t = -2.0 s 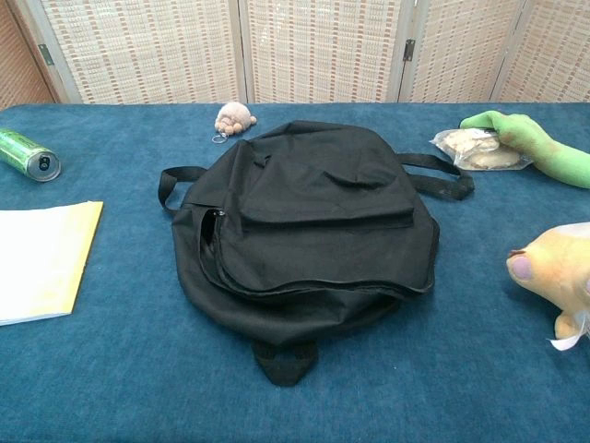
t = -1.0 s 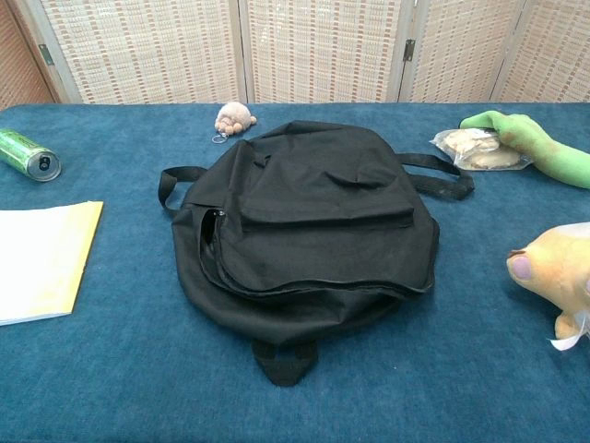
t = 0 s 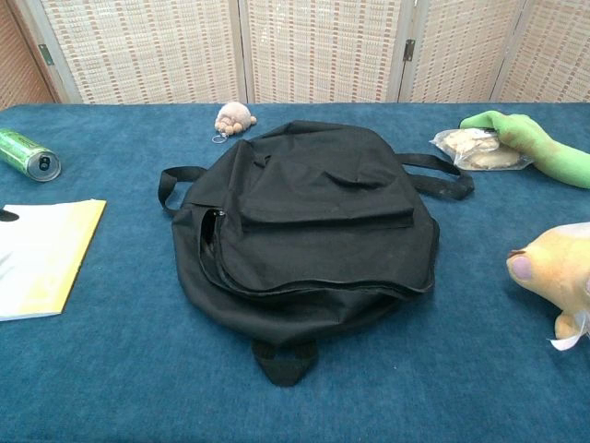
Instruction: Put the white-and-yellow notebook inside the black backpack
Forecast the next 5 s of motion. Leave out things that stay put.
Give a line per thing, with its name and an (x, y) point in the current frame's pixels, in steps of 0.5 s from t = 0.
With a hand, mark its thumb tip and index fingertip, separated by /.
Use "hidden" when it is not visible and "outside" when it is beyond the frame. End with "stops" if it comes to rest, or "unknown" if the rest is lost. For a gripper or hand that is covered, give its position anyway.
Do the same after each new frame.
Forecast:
white-and-yellow notebook: (37, 258) (37, 243) (38, 239) (39, 238) (39, 238) (40, 239) (47, 249) (58, 269) (63, 273) stops
left robot hand: (0, 291)/(18, 218) outside outside (7, 183)/(32, 172) (5, 182)/(28, 171) (8, 186)/(30, 178) (37, 197)/(56, 195) (66, 219)/(86, 208) (42, 270)/(99, 183) (34, 341)/(118, 236) (2, 338)/(83, 239)

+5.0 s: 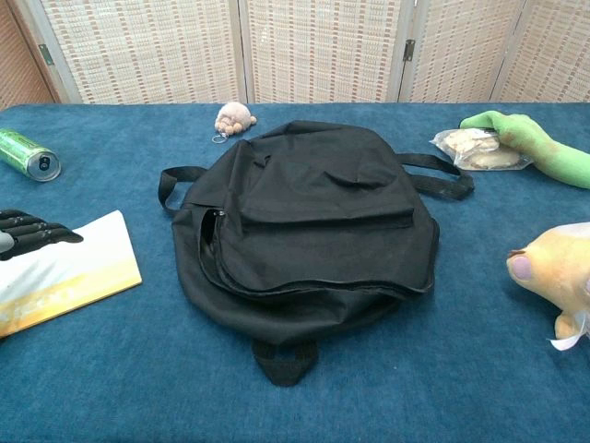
white-and-yellow notebook: (63, 273) (61, 266) (61, 266) (60, 250) (60, 250) (60, 250) (60, 250) (60, 249) (60, 244) (59, 238) (60, 235)
left robot hand: (2, 338)/(83, 239) (0, 309)/(57, 210) (0, 327)/(66, 234) (0, 291)/(50, 200) (10, 251)/(46, 166) (34, 285)/(86, 221) (44, 293)/(93, 230) (45, 291)/(94, 228) (46, 286)/(94, 226) (48, 279)/(94, 226) (46, 275)/(93, 219)

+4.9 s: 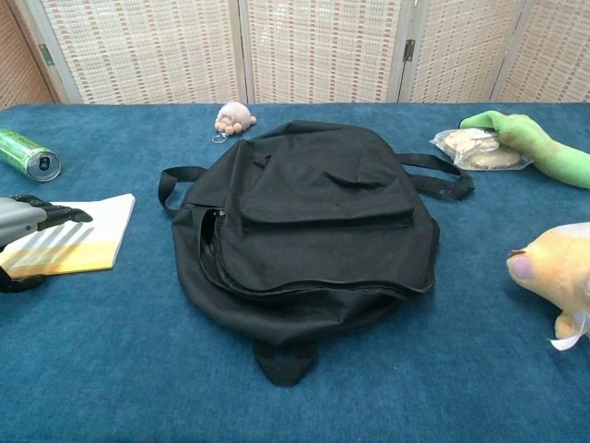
white-and-yellow notebook: (58, 236) (66, 228) (73, 220) (78, 208) (72, 186) (66, 166) (64, 168) (62, 168) (61, 160) (70, 144) (83, 141)
left robot hand: (45, 277)/(92, 220) (51, 268)/(96, 217) (57, 258)/(96, 218) (62, 243)/(76, 219) (55, 204)/(55, 195) (48, 171)/(42, 162) (42, 171)/(35, 162) (41, 171)/(32, 162) (37, 166)/(26, 161) (38, 158)/(24, 152) (47, 157)/(32, 150)
right robot hand: outside outside outside outside outside outside outside outside outside (588, 189)/(563, 83) (492, 239)/(442, 139)

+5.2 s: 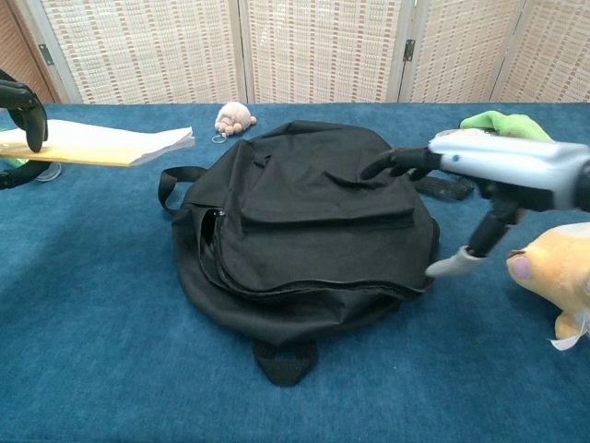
white-and-yellow notebook: (88, 144) (87, 148) (87, 151) (85, 150) (81, 146) (100, 146) (147, 164) (213, 194) (264, 222) (272, 226) (263, 220)
black backpack: (304, 235) (304, 236) (304, 238) (304, 235) (302, 234) (301, 232) (299, 215) (295, 201) (292, 198) (288, 198) (282, 198)
left robot hand: (51, 160)/(36, 151) (53, 164)/(37, 157) (53, 167)/(37, 160) (50, 164)/(33, 158) (47, 162)/(30, 154) (50, 162)/(32, 154) (89, 182)/(75, 170) (149, 211)/(145, 195) (199, 236)/(199, 218) (222, 242)/(220, 226) (221, 238)/(214, 224)
right robot hand: (427, 272)/(361, 176) (375, 292)/(320, 213) (352, 310)/(304, 241) (334, 273)/(316, 249) (324, 252)/(312, 231) (318, 174)/(307, 150) (287, 110)/(281, 84) (255, 84)/(249, 55) (239, 82)/(234, 50) stops

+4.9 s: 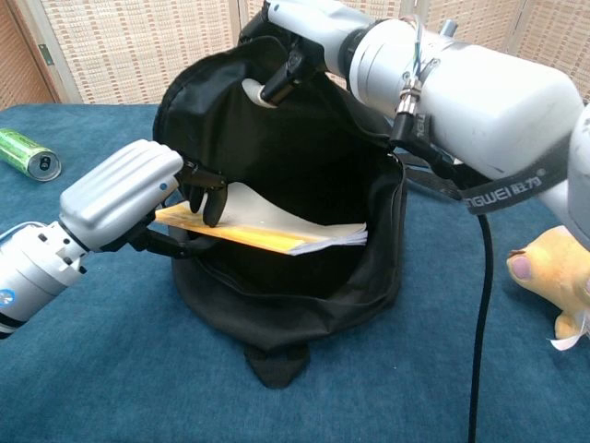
white-and-yellow notebook: (263, 221) (263, 215) (277, 220) (295, 214) (281, 195) (277, 209) (275, 215) stops
black backpack: (284, 198) (277, 198) (273, 195) (271, 193) (271, 193) (274, 193) (278, 195) (281, 204) (289, 232) stops
left robot hand: (218, 240)/(210, 226) (236, 228)/(230, 217) (258, 242)/(255, 230) (278, 231)/(276, 220) (260, 212)/(254, 200) (253, 236)/(290, 166) (233, 241)/(270, 144) (166, 236)/(189, 177) (54, 226)/(68, 162) (0, 217)/(18, 143) outside
right robot hand: (244, 82)/(239, 51) (233, 90)/(228, 55) (218, 84)/(214, 48) (208, 82)/(205, 44) (211, 81)/(208, 44) (226, 78)/(222, 44) (251, 72)/(251, 39) (267, 84)/(266, 51) (320, 138)/(291, 75) (381, 161)/(341, 38) outside

